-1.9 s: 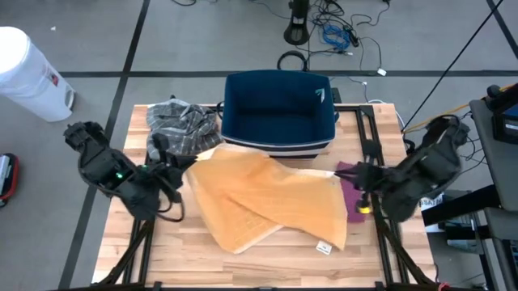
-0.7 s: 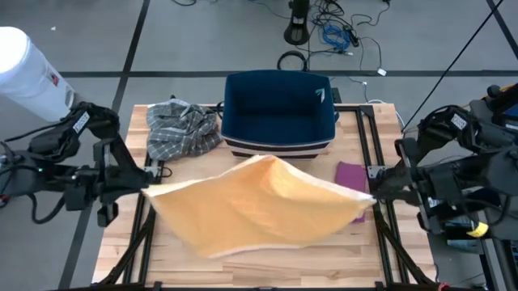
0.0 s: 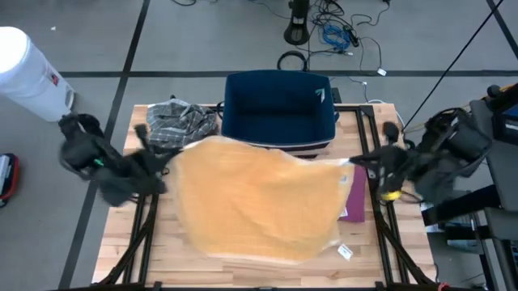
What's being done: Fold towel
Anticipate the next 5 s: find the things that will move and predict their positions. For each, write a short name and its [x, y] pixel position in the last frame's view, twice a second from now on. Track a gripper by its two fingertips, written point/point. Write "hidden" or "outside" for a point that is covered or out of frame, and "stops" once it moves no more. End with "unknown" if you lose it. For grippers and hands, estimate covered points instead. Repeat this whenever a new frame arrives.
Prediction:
orange towel: [257, 200] [258, 203] [259, 206] [259, 206] [259, 206] [259, 206] [261, 207] [262, 207] [262, 207] [262, 207] [267, 213]
robot's left gripper: [186, 149]/[186, 149] [201, 147]/[204, 157] [234, 190]/[231, 202] [254, 216]/[249, 226] [267, 224]/[261, 233] [275, 223]/[270, 232] [278, 228]/[273, 238] [285, 229]/[280, 238] [285, 227]/[280, 236] [260, 209]/[255, 219] [233, 213]/[227, 223]
robot's right gripper: [349, 160]/[349, 160] [335, 162]/[335, 162] [322, 161]/[322, 161] [314, 163]/[314, 163] [321, 169]/[321, 169] [325, 173]/[329, 165] [315, 177]/[322, 161] [308, 212]/[313, 195] [294, 237]/[298, 223] [275, 245]/[276, 232] [278, 257]/[277, 244]

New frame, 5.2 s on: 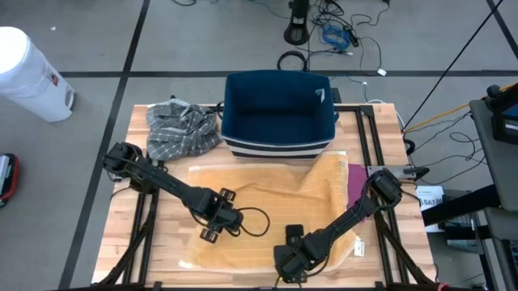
robot's left gripper: [228, 213]/[223, 223] [219, 206]/[215, 217] [234, 213]/[230, 223] [246, 218]/[242, 228] [218, 216]/[214, 226] [222, 204]/[218, 214] [239, 198]/[235, 208] [248, 184]/[246, 195] [215, 183]/[212, 193] [206, 195]/[204, 205] [198, 221]/[194, 231]
robot's right gripper: [290, 262]/[289, 248] [294, 251]/[294, 237] [279, 248]/[280, 234] [267, 244]/[267, 231] [288, 233]/[288, 220] [282, 245]/[282, 232] [265, 246]/[264, 233] [250, 227]/[250, 214] [247, 222]/[247, 209] [247, 221]/[247, 209] [244, 211]/[245, 198]

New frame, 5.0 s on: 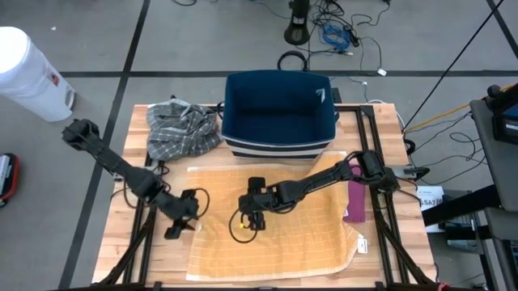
robot's left gripper: [199, 220]/[195, 230] [197, 229]/[194, 239] [200, 236]/[197, 246] [187, 238]/[185, 248] [193, 232]/[191, 242] [204, 197]/[204, 208] [207, 188]/[208, 198] [204, 181]/[206, 191] [207, 177]/[209, 186] [221, 184]/[222, 194] [229, 193]/[229, 203]
robot's right gripper: [245, 211]/[245, 199] [241, 203]/[242, 191] [246, 198]/[247, 186] [253, 199]/[253, 187] [253, 201]/[253, 189] [245, 205]/[244, 193] [250, 224]/[248, 211] [259, 227]/[257, 214] [262, 223]/[261, 210] [282, 234]/[282, 221] [321, 244]/[325, 231]

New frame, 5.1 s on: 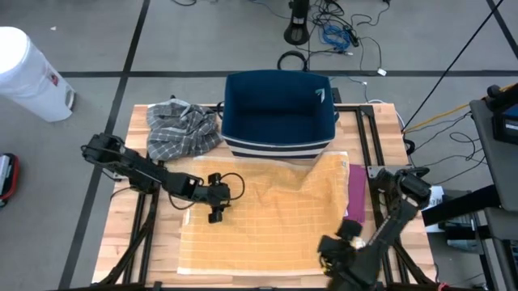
orange towel: [267, 216] [267, 216] [266, 216] [265, 216] [265, 216] [263, 216] [258, 216] [253, 216] [249, 215] stops
robot's left gripper: [230, 195]/[230, 205] [231, 196]/[231, 206] [229, 198]/[229, 208] [227, 200]/[226, 209] [227, 200]/[226, 210] [226, 200]/[226, 210] [233, 201]/[232, 211] [250, 210]/[246, 222] [257, 211]/[253, 224] [259, 206]/[257, 219] [261, 197]/[261, 209]
robot's right gripper: [330, 246]/[335, 233] [351, 260]/[359, 250] [349, 254]/[359, 246] [336, 257]/[342, 251] [349, 254]/[349, 254] [340, 252]/[340, 252] [317, 251]/[317, 251] [296, 234]/[296, 234] [281, 213]/[281, 213] [260, 201]/[260, 201] [258, 196]/[258, 196]

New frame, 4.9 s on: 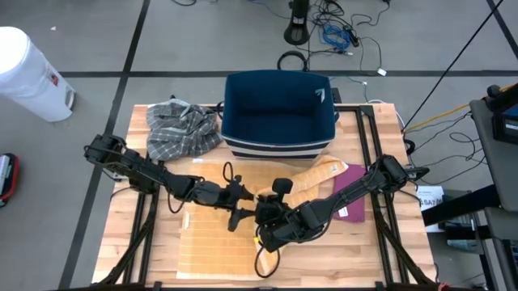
robot's left gripper: [261, 201]/[260, 214] [259, 200]/[259, 206] [257, 211]/[257, 212] [257, 213]/[257, 213] [257, 215]/[257, 216] [257, 218]/[257, 218] [256, 219]/[256, 219] [253, 221]/[252, 227] [252, 209]/[250, 222] [250, 201]/[250, 214] [251, 200]/[252, 212]
robot's right gripper: [259, 195]/[259, 195] [258, 200]/[259, 199] [275, 209]/[277, 199] [279, 221]/[280, 213] [274, 213]/[276, 207] [269, 212]/[271, 205] [268, 207]/[269, 205] [271, 211]/[271, 211] [277, 215]/[277, 215] [271, 203]/[271, 203] [266, 196]/[266, 196]

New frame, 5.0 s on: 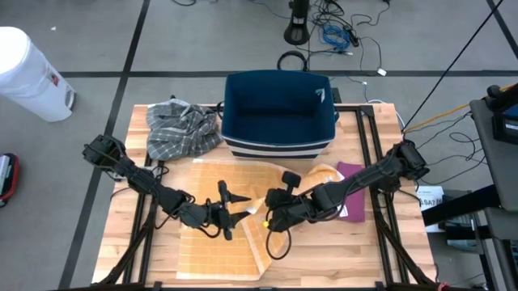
robot's left gripper: [251, 200]/[252, 212] [252, 200]/[253, 208] [252, 198]/[252, 204] [251, 199]/[252, 203] [250, 207]/[250, 207] [250, 207]/[250, 207] [250, 205]/[250, 205] [251, 205]/[251, 205] [251, 206]/[251, 206] [247, 220]/[247, 220] [233, 239]/[233, 239]
robot's right gripper: [266, 196]/[266, 196] [265, 193]/[265, 193] [264, 194]/[264, 194] [265, 193]/[265, 193] [277, 192]/[279, 187] [316, 193]/[320, 184] [334, 189]/[338, 182] [332, 184]/[336, 178] [332, 179]/[332, 179] [312, 170]/[312, 170] [297, 157]/[297, 157]

